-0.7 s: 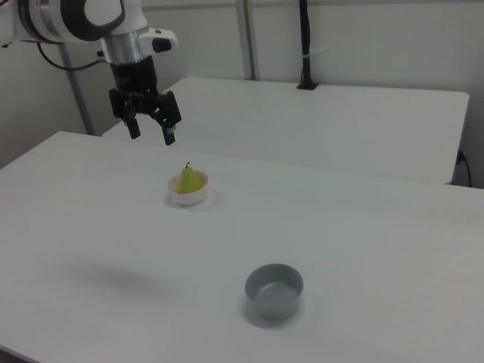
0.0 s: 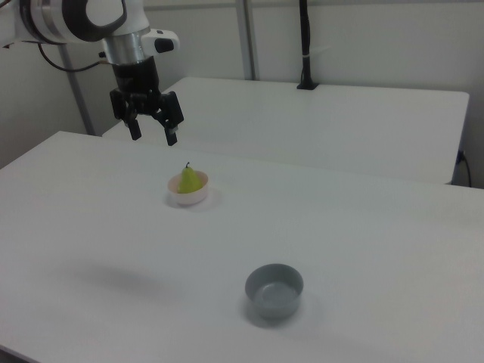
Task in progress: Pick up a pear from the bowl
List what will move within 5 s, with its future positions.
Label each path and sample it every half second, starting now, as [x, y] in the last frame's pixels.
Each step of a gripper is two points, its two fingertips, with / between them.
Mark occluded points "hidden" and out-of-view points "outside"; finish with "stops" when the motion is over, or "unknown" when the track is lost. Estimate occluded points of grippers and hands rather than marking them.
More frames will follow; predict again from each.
gripper: [172, 143]/[140, 139] [181, 140]/[148, 135] [195, 136]/[164, 133] [191, 149]/[162, 147] [196, 165]/[167, 163] [196, 175]/[168, 173] [198, 177]/[170, 177] [200, 180]/[174, 180] [201, 183]/[179, 183] [200, 182]/[181, 182] [200, 175]/[180, 176]

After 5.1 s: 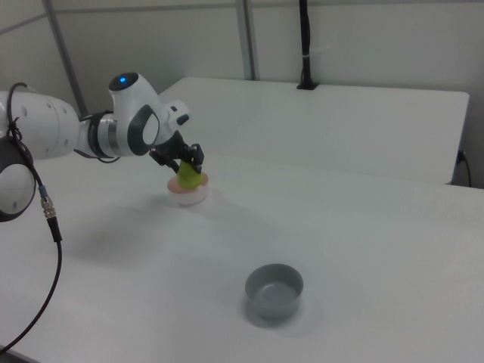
green pear: [188, 173] [191, 163] [194, 154] [210, 157] [235, 172] [261, 187] [265, 189] stops
gripper: [199, 171]/[180, 172] [190, 143]/[170, 143] [191, 139]/[172, 139] [235, 157]/[215, 156] [272, 169]/[252, 169] [274, 182]/[254, 182] [276, 187]/[255, 187] [279, 185]/[250, 185] [276, 158]/[247, 158] [224, 136]/[195, 136] [173, 139]/[141, 138]

